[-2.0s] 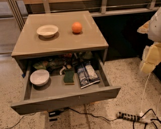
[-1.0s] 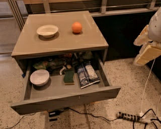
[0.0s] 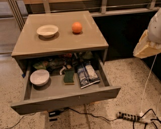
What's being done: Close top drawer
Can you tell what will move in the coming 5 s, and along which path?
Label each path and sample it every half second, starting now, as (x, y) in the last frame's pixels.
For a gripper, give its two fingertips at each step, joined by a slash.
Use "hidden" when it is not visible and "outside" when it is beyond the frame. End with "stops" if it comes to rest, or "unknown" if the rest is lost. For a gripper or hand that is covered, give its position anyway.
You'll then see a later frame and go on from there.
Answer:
robot gripper: (134, 52)/(134, 55) (131, 62)/(131, 65) (128, 72)/(129, 75) (124, 81)/(125, 84) (120, 90)/(120, 92) (116, 98)/(116, 101) (112, 108)/(113, 111) (108, 114)/(108, 116) (102, 116)/(103, 118) (96, 113)/(97, 116) (92, 111)/(92, 113)

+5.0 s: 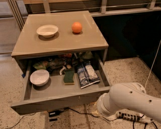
gray top drawer: (65, 82) (65, 81) (65, 80) (65, 78) (64, 75) (64, 71) (64, 70) (64, 69) (63, 67) (63, 64) (62, 62)
robot gripper: (92, 111)/(92, 113) (89, 104)/(89, 106) (87, 100)/(88, 103) (86, 98)/(87, 100) (85, 92)/(86, 94) (84, 87)/(84, 89) (84, 85)/(84, 87) (84, 84)/(84, 86) (84, 81)/(84, 83) (84, 77)/(85, 79) (84, 73)/(85, 75)

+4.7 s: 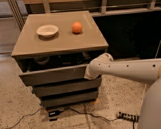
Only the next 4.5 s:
robot gripper: (84, 76)/(85, 78) (84, 72)/(84, 74) (84, 71)/(84, 73) (84, 72)/(85, 74) (85, 73)/(86, 75) (86, 77)/(87, 79) (86, 81)/(87, 83) (86, 84)/(87, 86) stops

